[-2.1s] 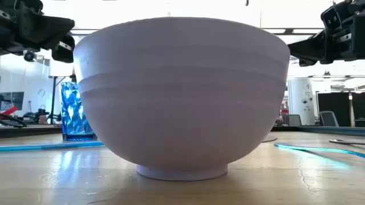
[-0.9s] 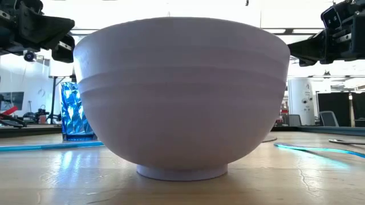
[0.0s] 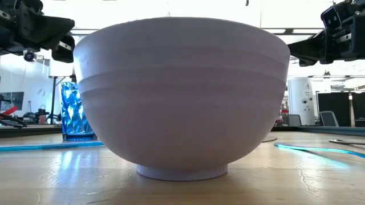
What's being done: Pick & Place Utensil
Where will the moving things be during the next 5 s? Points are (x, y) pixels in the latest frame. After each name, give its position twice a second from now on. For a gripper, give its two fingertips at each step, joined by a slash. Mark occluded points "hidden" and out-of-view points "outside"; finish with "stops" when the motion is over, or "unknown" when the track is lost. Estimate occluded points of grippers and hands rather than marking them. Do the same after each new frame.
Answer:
left gripper: (75, 24)/(74, 22) (75, 24)/(74, 22) (75, 24)/(74, 22) (75, 24)/(74, 22) (75, 24)/(74, 22) (75, 25)/(74, 22) (75, 25)/(75, 22) (75, 24)/(75, 21) (79, 19)/(77, 13) (86, 12)/(81, 2) (88, 16)/(86, 5)

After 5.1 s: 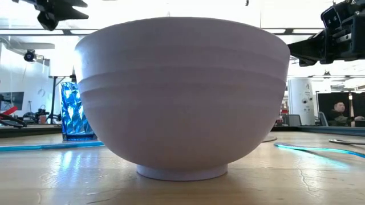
left gripper: (88, 17)/(87, 6) (76, 24)/(80, 15) (77, 42)/(83, 35) (78, 54)/(87, 48) (80, 73)/(92, 67) (79, 87)/(92, 82) (77, 98)/(88, 94) (92, 93)/(101, 90) (111, 84)/(119, 82) (125, 82)/(133, 80) (137, 84)/(144, 82)

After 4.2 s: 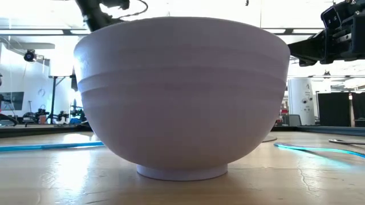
left gripper: (119, 81)/(127, 79) (130, 83)/(138, 80) (141, 85)/(149, 82) (148, 89)/(156, 87) (151, 99)/(159, 97) (153, 108)/(160, 106) (153, 112)/(160, 110) (152, 113)/(161, 111) (151, 113)/(162, 111) (149, 113)/(164, 111) (149, 104)/(163, 102)

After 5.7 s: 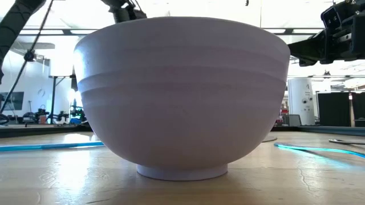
left gripper: (148, 83)/(162, 80) (145, 63)/(159, 61) (141, 50)/(155, 47) (139, 45)/(151, 41) (139, 41)/(149, 35) (138, 40)/(147, 34) (138, 40)/(147, 34) (138, 40)/(147, 34) (137, 41)/(146, 35) (135, 42)/(144, 36) (132, 44)/(142, 38)
right gripper: (283, 47)/(285, 50) (283, 47)/(285, 50) (283, 46)/(284, 49) (281, 40)/(282, 43) (285, 21)/(285, 24) (297, 0)/(299, 1) outside outside outside outside outside

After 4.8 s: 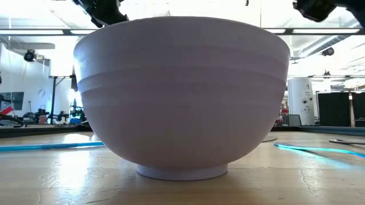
metal fork: (355, 142) (355, 142) (355, 142) (355, 142) (355, 142) (353, 142) (346, 143) (345, 141) (350, 133) (336, 109) (294, 64)
left gripper: (134, 43)/(143, 37) (130, 46)/(139, 40) (126, 49)/(135, 44) (125, 51)/(134, 45) (125, 51)/(134, 45) (124, 51)/(133, 46) (120, 55)/(129, 49) (121, 54)/(130, 48) (126, 50)/(135, 43) (135, 41)/(142, 33) (149, 28)/(153, 20)
right gripper: outside (364, 79)/(364, 73) (361, 106)/(364, 102) (361, 127)/(364, 124) (364, 137)/(364, 134) (364, 142)/(364, 139) (364, 143)/(364, 141) (364, 142)/(364, 139) (360, 134)/(363, 132) (326, 105)/(330, 105) (273, 61)/(277, 63)

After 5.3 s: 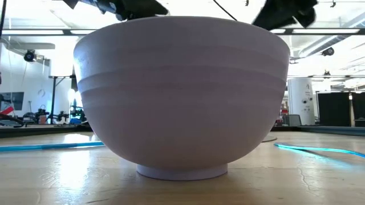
metal fork: (232, 16) (228, 13) (211, 14) (200, 14) (197, 14) (196, 14) (196, 14) (189, 13) (182, 13) (178, 12) (173, 12)
left gripper: (163, 20)/(168, 12) (180, 12)/(186, 8) (193, 13)/(195, 3) (196, 12)/(197, 1) (195, 9)/(193, 3) (194, 5)/(193, 2) (194, 4)/(193, 2) (189, 4)/(188, 2) (184, 5)/(182, 2) outside outside
right gripper: (245, 30)/(249, 33) (226, 14)/(229, 18) (215, 16)/(219, 19) (205, 20)/(210, 23) (202, 21)/(206, 24) (200, 20)/(205, 24) (199, 19)/(207, 25) (202, 14)/(211, 18) (209, 11)/(219, 13) (230, 19)/(239, 22) (250, 27)/(258, 31)

